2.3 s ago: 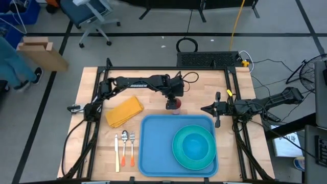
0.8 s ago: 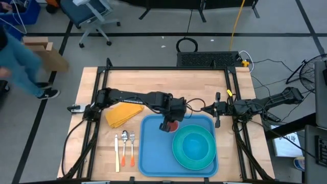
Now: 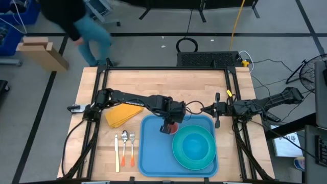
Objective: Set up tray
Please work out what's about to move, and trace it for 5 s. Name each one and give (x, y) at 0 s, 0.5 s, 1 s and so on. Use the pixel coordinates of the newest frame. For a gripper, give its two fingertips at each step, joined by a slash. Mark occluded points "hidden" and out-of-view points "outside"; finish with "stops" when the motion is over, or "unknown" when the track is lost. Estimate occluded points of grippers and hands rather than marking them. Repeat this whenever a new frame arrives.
robot's left gripper: (175, 121)/(174, 121) (174, 122)/(174, 122) (175, 119)/(173, 125) (164, 106)/(162, 113) (146, 105)/(146, 105) (141, 109)/(141, 109) (135, 103)/(135, 103) (132, 98)/(133, 101) (134, 92)/(135, 100) (139, 98)/(136, 104) (140, 99)/(136, 103)

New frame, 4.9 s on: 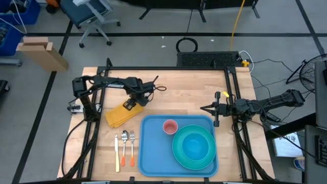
yellow napkin: (124, 112) (124, 112) (124, 112) (126, 110) (134, 103) (144, 97) (151, 113) (155, 144) (156, 159) (153, 151) (152, 146)
robot's left gripper: (138, 99)/(134, 104) (141, 102)/(136, 106) (141, 104)/(137, 107) (139, 104)/(139, 104) (139, 89)/(139, 89) (140, 85)/(140, 85) (146, 104)/(146, 104) (144, 133)/(144, 133) (151, 158)/(151, 158) (149, 139)/(149, 139) (152, 130)/(152, 131)

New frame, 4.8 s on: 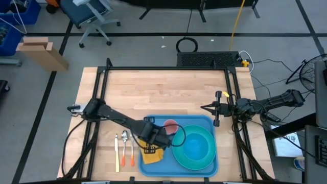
yellow napkin: (151, 149) (152, 142) (152, 140) (153, 140) (153, 139) (153, 139) (153, 139) (153, 139) (153, 140) (152, 144) (152, 145)
robot's left gripper: (151, 134)/(151, 135) (156, 129)/(156, 129) (150, 126)/(150, 127) (151, 119)/(151, 124) (162, 142)/(161, 149) (155, 153)/(154, 160) (154, 153)/(153, 160) (155, 154)/(154, 161) (153, 158)/(153, 158) (151, 166)/(150, 167) (152, 161)/(151, 165)

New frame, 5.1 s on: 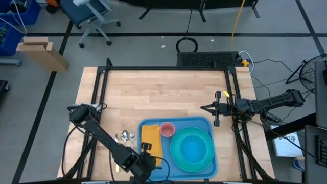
orange-handled fork: (132, 149) (132, 149) (132, 149) (132, 149) (132, 149) (132, 149) (132, 149) (132, 149) (135, 148) (144, 147) (152, 146)
cream-handled knife: (117, 153) (117, 153) (117, 153) (117, 153) (117, 153) (117, 153) (117, 153) (116, 154) (114, 154) (110, 154) (107, 154)
robot's left gripper: (152, 161)/(152, 164) (150, 152)/(150, 154) (159, 122)/(159, 123) (138, 126)/(138, 126) (134, 145)/(134, 145) (130, 144)/(135, 147) (129, 143)/(134, 145) (129, 143)/(133, 145) (132, 145)/(132, 145) (137, 141)/(137, 141) (154, 144)/(154, 144)

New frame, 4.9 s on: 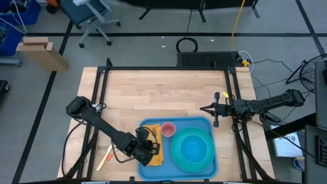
orange-handled spoon: (119, 147) (119, 147) (119, 147) (119, 147) (119, 147) (119, 147) (119, 147) (119, 147) (124, 144) (150, 145) (150, 145)
robot's left gripper: (153, 143)/(153, 143) (157, 143)/(158, 143) (156, 143)/(157, 143) (155, 145)/(158, 146) (127, 147)/(130, 150) (116, 137)/(122, 144) (115, 141)/(120, 147) (120, 146)/(120, 147) (128, 140)/(128, 140) (153, 144)/(153, 144) (152, 145)/(152, 145)

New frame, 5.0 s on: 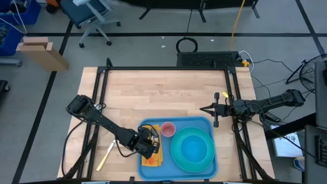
cream-handled knife: (107, 154) (107, 154) (107, 154) (107, 154) (107, 154) (107, 154) (111, 154) (129, 146) (148, 142) (146, 147) (145, 146)
robot's left gripper: (152, 145)/(152, 145) (150, 144)/(151, 144) (147, 144)/(149, 145) (111, 145)/(114, 148) (102, 156)/(111, 163) (103, 157)/(110, 162) (107, 158)/(109, 158) (130, 147)/(131, 147) (148, 147)/(150, 147) (146, 152)/(147, 152) (143, 150)/(145, 150)

